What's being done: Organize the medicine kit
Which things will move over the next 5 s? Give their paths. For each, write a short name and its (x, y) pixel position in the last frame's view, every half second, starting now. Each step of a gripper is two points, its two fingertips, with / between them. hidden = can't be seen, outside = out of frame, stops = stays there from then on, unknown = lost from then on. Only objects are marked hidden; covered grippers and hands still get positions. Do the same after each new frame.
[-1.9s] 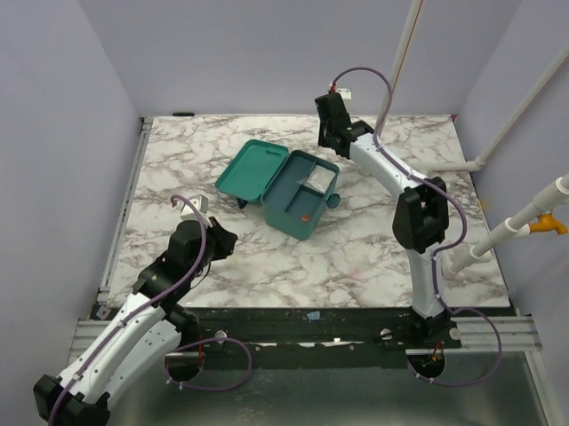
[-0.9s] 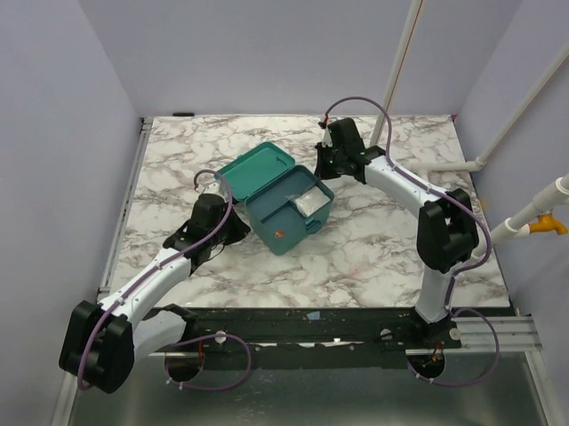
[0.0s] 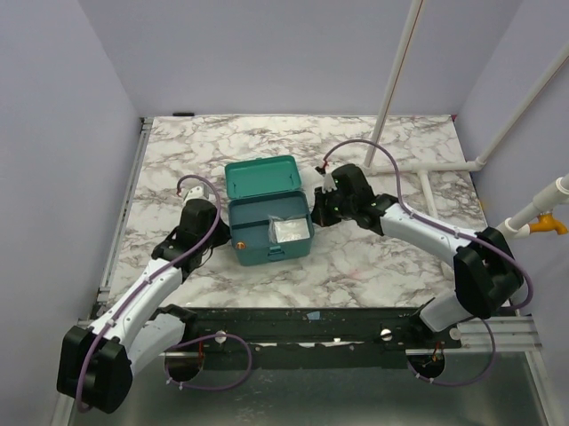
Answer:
teal medicine box with hinged lid: (268, 211) (268, 213) (268, 213) (269, 213) (269, 213) (271, 214) (276, 216) (284, 218) (289, 221) (290, 217) (291, 215)
white gauze packet: (290, 230) (288, 235) (289, 235) (289, 234) (289, 234) (289, 237) (290, 240) (296, 245) (299, 249) stops
robot's left gripper: (230, 228)/(231, 228) (227, 229)/(227, 229) (222, 224)/(226, 222) (221, 228)/(234, 226) (225, 236)/(239, 234) (231, 236)/(235, 235) (234, 233)/(236, 233) (241, 233)/(243, 233) (245, 235)/(246, 235) stops
robot's right gripper: (308, 220)/(308, 220) (309, 236)/(309, 236) (322, 215)/(322, 215) (321, 206)/(322, 206) (317, 199)/(318, 199) (319, 193)/(322, 193) (334, 197)/(337, 198) (333, 200)/(333, 200) (329, 191)/(329, 191) (329, 184)/(329, 184) (327, 174)/(327, 174)

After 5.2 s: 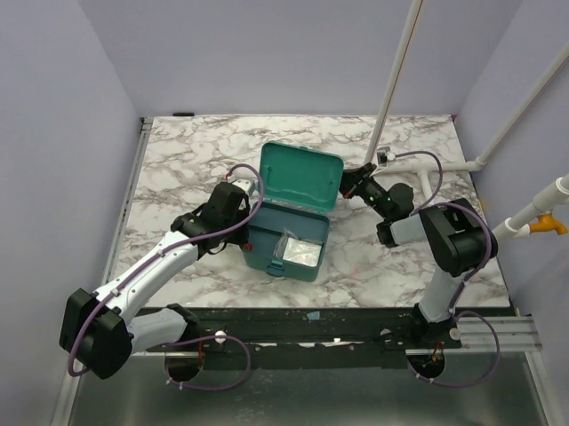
teal medicine box with hinged lid: (292, 214) (291, 218) (290, 223) (289, 231) (285, 240) stops
robot's left gripper: (247, 234)/(249, 235) (248, 235)/(249, 235) (245, 229)/(255, 231) (237, 221)/(252, 225) (223, 225)/(241, 230) (233, 229)/(252, 234) (240, 233)/(258, 237) (240, 232)/(259, 236) (244, 203)/(265, 208) (258, 184)/(287, 193) (268, 176)/(297, 184)
robot's right gripper: (326, 172)/(326, 172) (324, 171)/(324, 171) (321, 173)/(321, 173) (315, 180)/(315, 180) (308, 194)/(308, 194) (301, 214)/(301, 214) (301, 228)/(301, 228) (304, 226)/(305, 226) (315, 233)/(315, 233) (309, 278)/(309, 278) (305, 292)/(305, 292)

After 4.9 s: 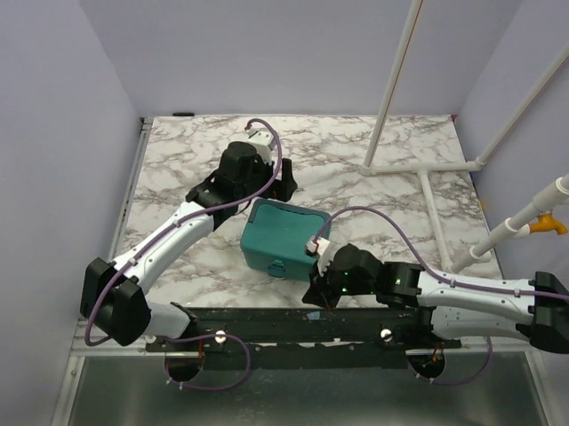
teal medicine box with hinged lid: (285, 240) (285, 240) (281, 239) (275, 239) (267, 240) (264, 243) stops
robot's left gripper: (267, 176)/(295, 184) (273, 183)/(295, 188) (272, 195)/(277, 196) (262, 200)/(265, 201) (248, 203)/(252, 204) (232, 213)/(237, 213) (213, 211)/(232, 211) (235, 224)/(255, 230) (256, 235)/(273, 242) (261, 235)/(277, 242) (261, 234)/(277, 241)
robot's right gripper: (303, 297)/(303, 297) (307, 280)/(307, 280) (311, 270)/(311, 270) (311, 255)/(311, 255) (305, 238)/(305, 238) (297, 215)/(297, 215) (304, 204)/(314, 201) (311, 225)/(324, 223) (310, 241)/(320, 242) (303, 238)/(311, 241) (303, 241)/(309, 245)

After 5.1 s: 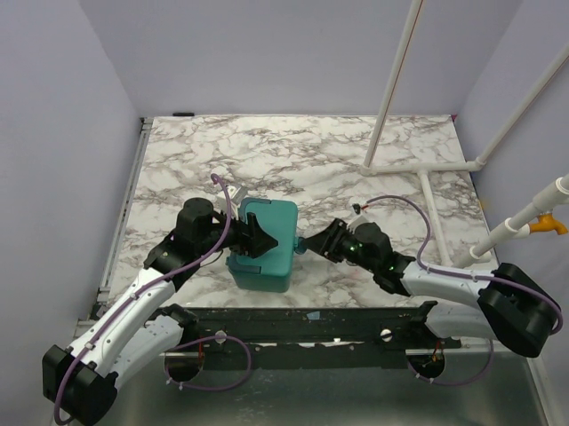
robot's right gripper: (302, 241)/(308, 244) (300, 240)/(304, 243) (303, 242)/(303, 242) (305, 237)/(305, 237) (302, 230)/(302, 230) (299, 227)/(300, 227) (298, 228)/(299, 227) (292, 227)/(296, 227) (282, 226)/(286, 226) (293, 219)/(298, 218) (297, 225)/(302, 225)

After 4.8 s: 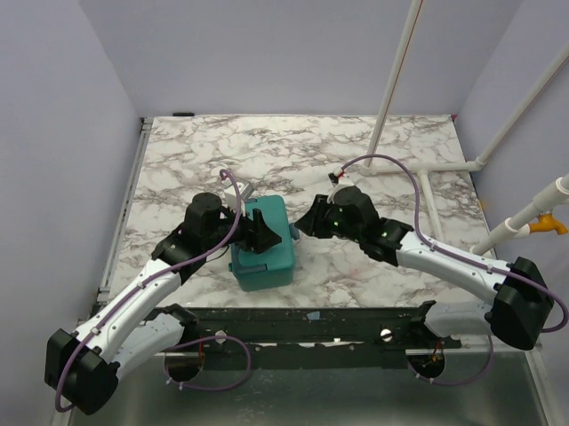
robot's left gripper: (267, 232)/(281, 238) (267, 232)/(281, 238) (268, 232)/(282, 238) (268, 232)/(282, 238) (268, 232)/(282, 238) (269, 233)/(283, 239) (268, 233)/(282, 238) (261, 234)/(276, 240) (244, 229)/(265, 238) (219, 221)/(248, 233) (200, 220)/(233, 232)
robot's right gripper: (296, 223)/(302, 223) (296, 226)/(300, 226) (293, 226)/(297, 226) (292, 228)/(294, 228) (290, 228)/(292, 229) (287, 232)/(288, 233) (286, 236)/(288, 238) (292, 237)/(297, 239) (303, 221)/(323, 221) (323, 212)/(352, 212) (342, 212)/(374, 215)

